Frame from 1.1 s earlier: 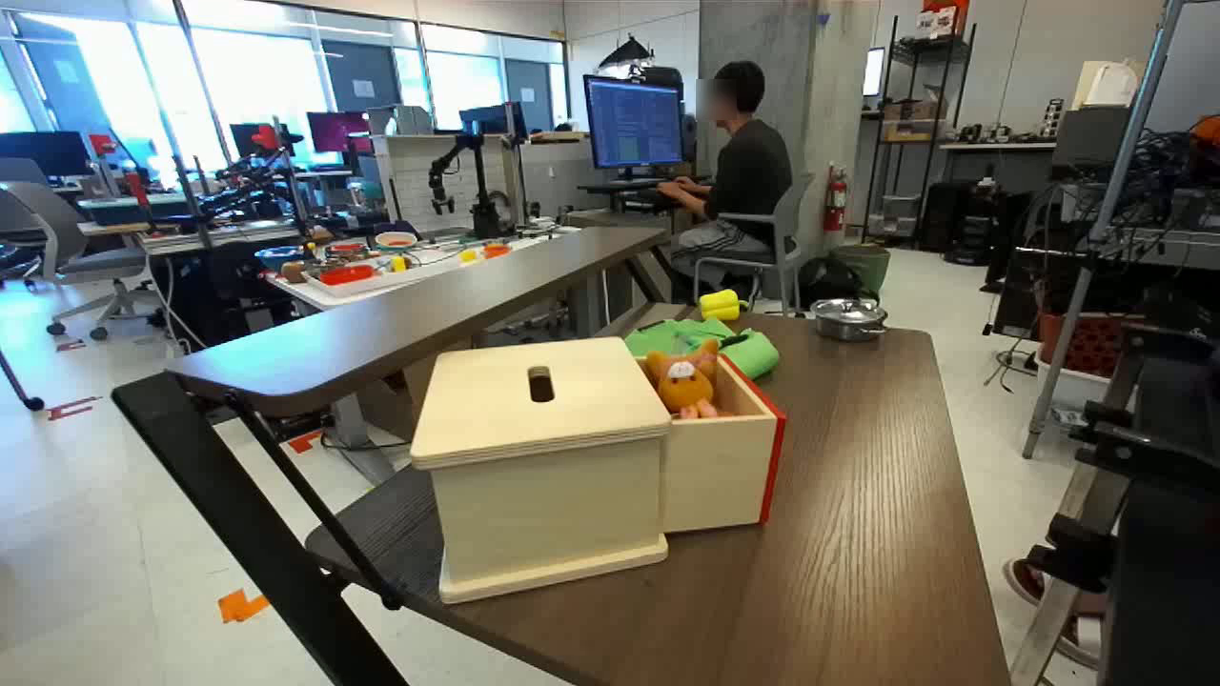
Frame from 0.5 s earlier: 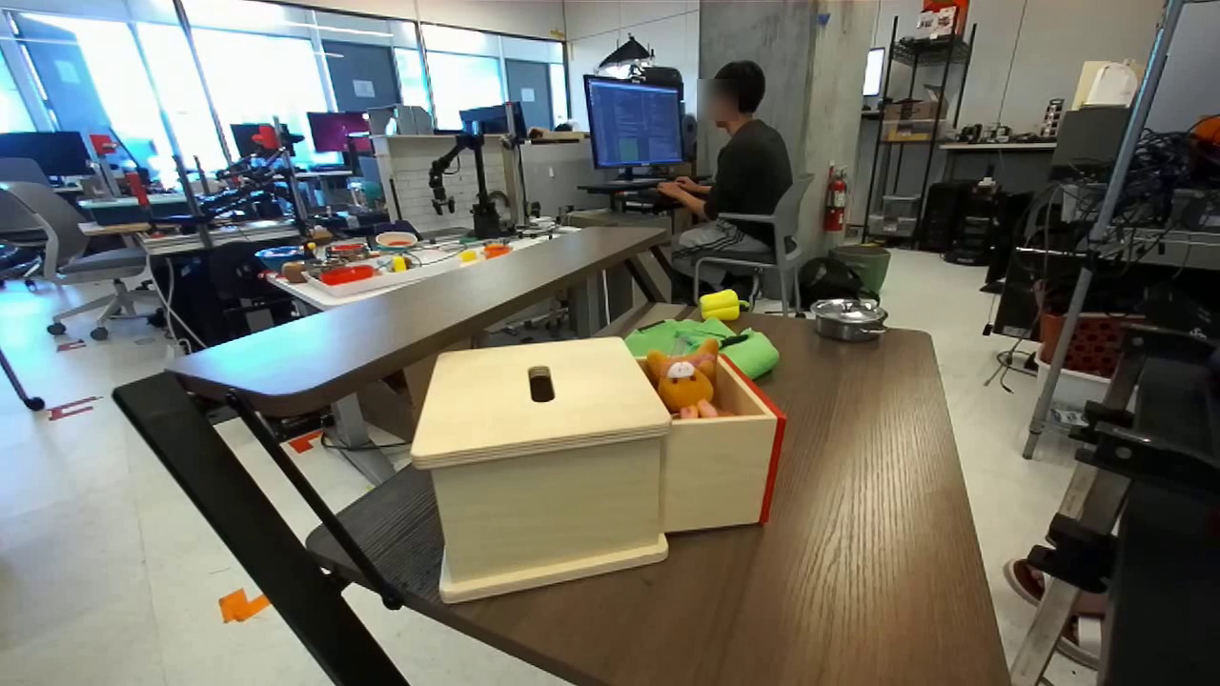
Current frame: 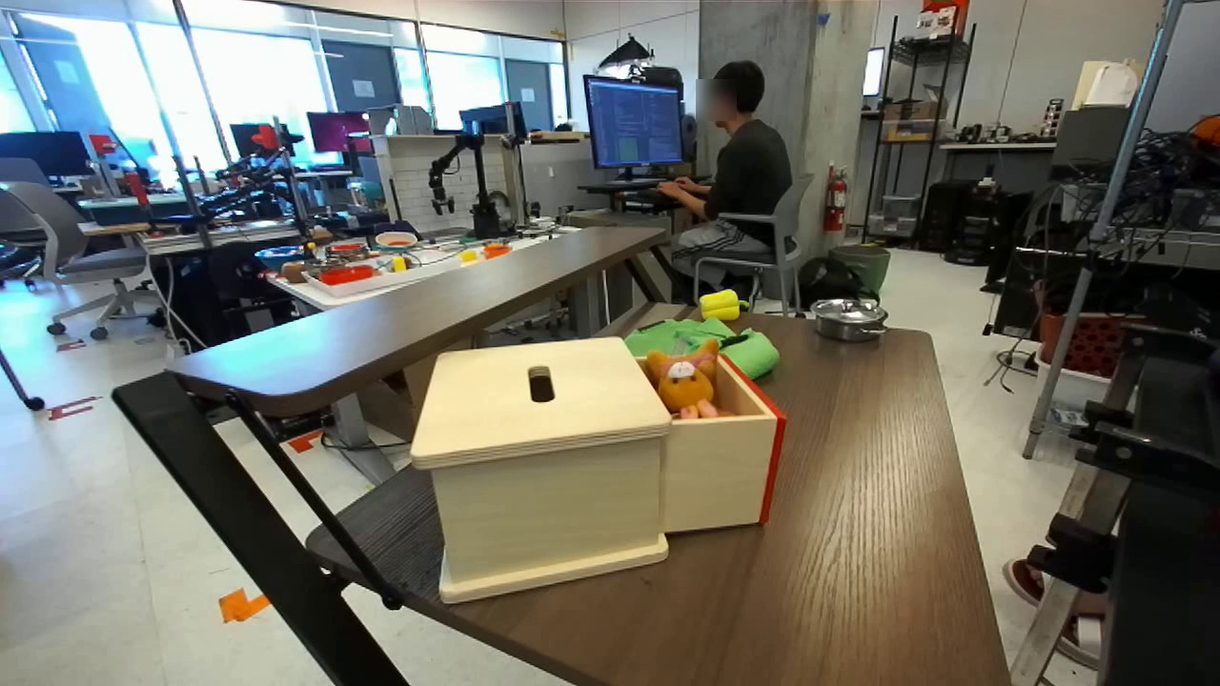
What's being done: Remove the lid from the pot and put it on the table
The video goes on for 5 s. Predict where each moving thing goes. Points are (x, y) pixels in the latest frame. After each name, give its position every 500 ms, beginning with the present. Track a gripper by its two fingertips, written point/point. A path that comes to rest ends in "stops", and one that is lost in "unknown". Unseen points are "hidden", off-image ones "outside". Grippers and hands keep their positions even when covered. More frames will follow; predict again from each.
gripper: outside (936, 92)/(894, 92) (899, 179)/(855, 182) (886, 222)/(841, 229) (889, 250)/(844, 260) (893, 273)/(847, 284) (904, 283)/(857, 295) (907, 285)/(859, 297) (900, 291)/(850, 303) (880, 305)/(854, 311) (867, 306)/(866, 306)

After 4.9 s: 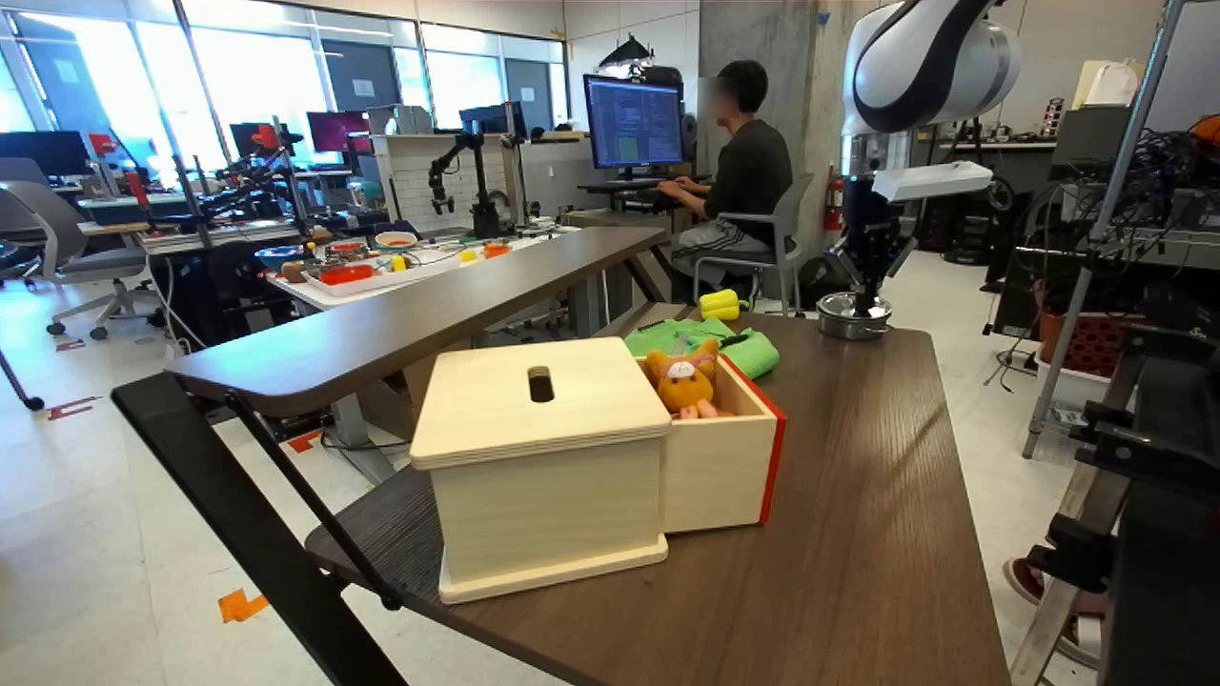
silver pot lid: (854, 307) (854, 306) (854, 305) (855, 305) (853, 302) (843, 289) (834, 293) (826, 321) (829, 344) (854, 354) (869, 364)
gripper: (868, 307)/(864, 308) (875, 302)/(858, 306) (886, 289)/(841, 299) (878, 293)/(845, 301) (870, 299)/(859, 301) (867, 295)/(856, 297) (831, 278)/(820, 281) (811, 320)/(801, 323) (839, 338)/(829, 342) (865, 349)/(856, 353) (880, 357)/(871, 361)

